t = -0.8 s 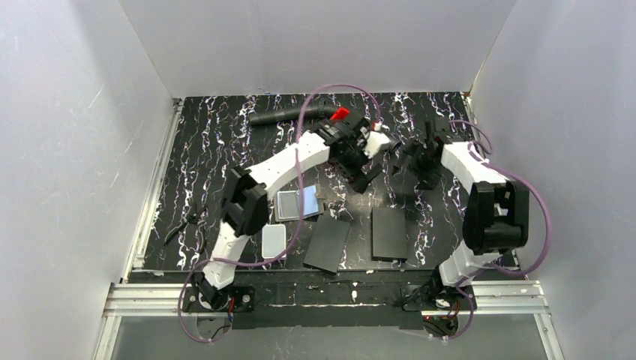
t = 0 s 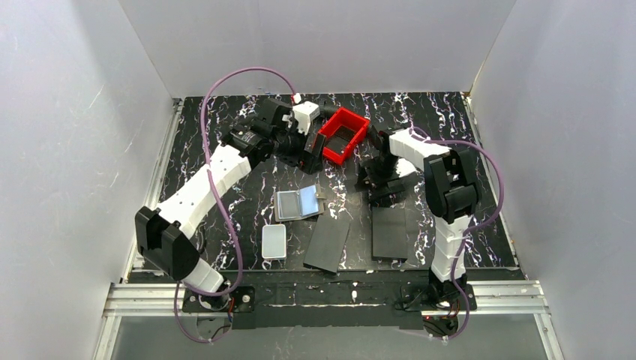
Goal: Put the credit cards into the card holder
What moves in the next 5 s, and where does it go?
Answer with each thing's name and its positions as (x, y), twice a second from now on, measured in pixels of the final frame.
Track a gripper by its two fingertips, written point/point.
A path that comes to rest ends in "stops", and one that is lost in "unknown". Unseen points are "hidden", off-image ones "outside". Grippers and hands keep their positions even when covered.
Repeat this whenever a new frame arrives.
robot's right gripper: (361, 181)/(371, 203) (356, 173)/(364, 196) (355, 175)/(361, 196) (355, 177)/(361, 197) (356, 178)/(360, 193) (356, 178)/(360, 191) (359, 179)/(363, 192) (358, 179)/(369, 199) (358, 180)/(366, 198) (360, 187)/(367, 203) (358, 189)/(362, 196)

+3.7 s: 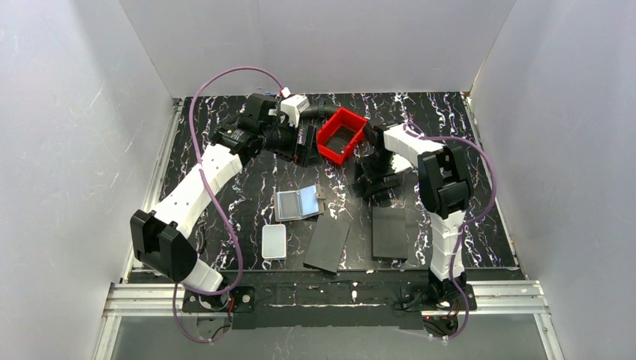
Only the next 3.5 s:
robot's left gripper: (302, 150)/(322, 160) (303, 150)/(323, 161) (302, 150)/(322, 161) (304, 150)/(324, 160) (327, 172)/(342, 172) (341, 189)/(358, 185) (341, 195)/(358, 190) (341, 194)/(358, 189)
robot's right gripper: (359, 179)/(368, 198) (358, 180)/(367, 201) (360, 192)/(364, 200) (353, 171)/(359, 180) (362, 173)/(378, 179) (372, 189)/(378, 190) (374, 196)/(376, 196) (375, 195)/(377, 196)

